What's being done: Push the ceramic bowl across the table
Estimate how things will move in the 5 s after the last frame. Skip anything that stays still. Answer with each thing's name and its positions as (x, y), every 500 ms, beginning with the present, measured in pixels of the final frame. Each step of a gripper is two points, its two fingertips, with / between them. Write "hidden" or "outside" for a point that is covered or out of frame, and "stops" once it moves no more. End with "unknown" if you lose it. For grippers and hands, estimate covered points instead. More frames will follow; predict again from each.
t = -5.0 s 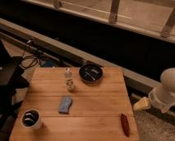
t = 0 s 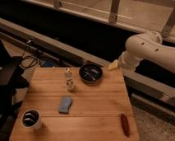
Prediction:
robot's right gripper: (110, 71)/(130, 72) (106, 70)/(125, 71) (104, 70)/(123, 71) (102, 70)/(121, 71) (102, 70)/(119, 71) (105, 70)/(111, 71) (108, 72)/(109, 72) (107, 72)/(108, 72) (106, 71)/(107, 71) (105, 70)/(106, 71) (103, 70)/(104, 70)

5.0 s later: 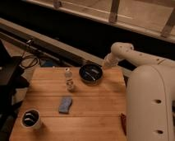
robot's right gripper: (103, 70)/(104, 70) (103, 70)/(104, 70) (106, 72)/(107, 72) (107, 73)/(108, 74) (105, 74)/(107, 75) (104, 75)/(106, 76) (102, 75)/(104, 76) (100, 75)/(102, 76) (98, 75)/(100, 76) (96, 75)/(98, 76) (100, 71)/(102, 72)

